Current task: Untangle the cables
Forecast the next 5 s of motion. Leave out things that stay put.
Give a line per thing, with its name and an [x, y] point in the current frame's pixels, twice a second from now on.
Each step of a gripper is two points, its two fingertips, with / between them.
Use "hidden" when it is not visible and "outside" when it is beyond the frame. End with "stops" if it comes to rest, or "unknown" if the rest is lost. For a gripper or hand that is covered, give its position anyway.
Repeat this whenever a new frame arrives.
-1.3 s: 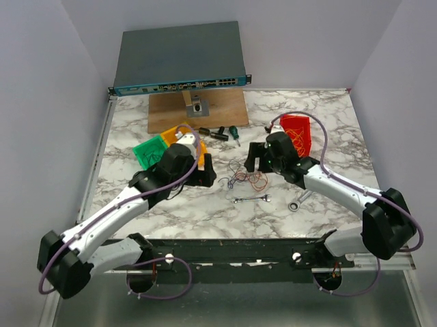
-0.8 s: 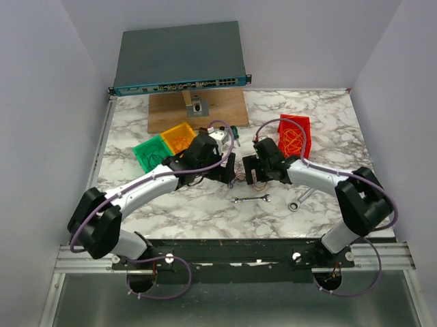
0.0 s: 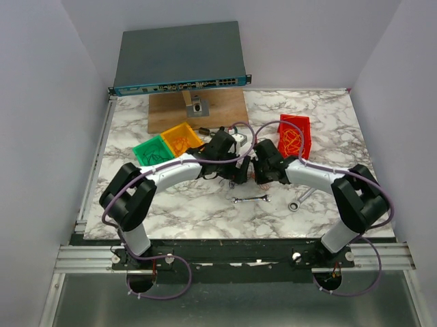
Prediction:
thin orange-red cable: [259, 181] [264, 171] [290, 163] [293, 156] [273, 149] [225, 142] [191, 148] [186, 151] [185, 148] stops
thin dark purple cable: [231, 180] [243, 176] [204, 158] [175, 154] [158, 162] [162, 168] [163, 166] [163, 166] hidden [160, 165] [160, 165]
green plastic bin: [154, 154] [154, 154] [156, 158] [158, 161] stops
robot's left gripper: [228, 172]/[246, 180] [231, 184]/[235, 186] [214, 171]/[214, 171] [168, 160]/[169, 160] [158, 165]/[158, 165] [148, 168]/[165, 152] [129, 155]/[152, 144] [140, 160]/[164, 152] [160, 164]/[181, 160] [160, 172]/[183, 171] [135, 161]/[159, 157]
robot's right gripper: [257, 179]/[257, 179] [263, 168]/[264, 168] [296, 154]/[296, 154] [303, 152]/[304, 152] [287, 150]/[287, 150] [224, 148]/[225, 148] [188, 133]/[190, 133] [185, 138]/[202, 135] [218, 141]/[234, 140] [275, 152]/[292, 154] [290, 158]/[313, 158]

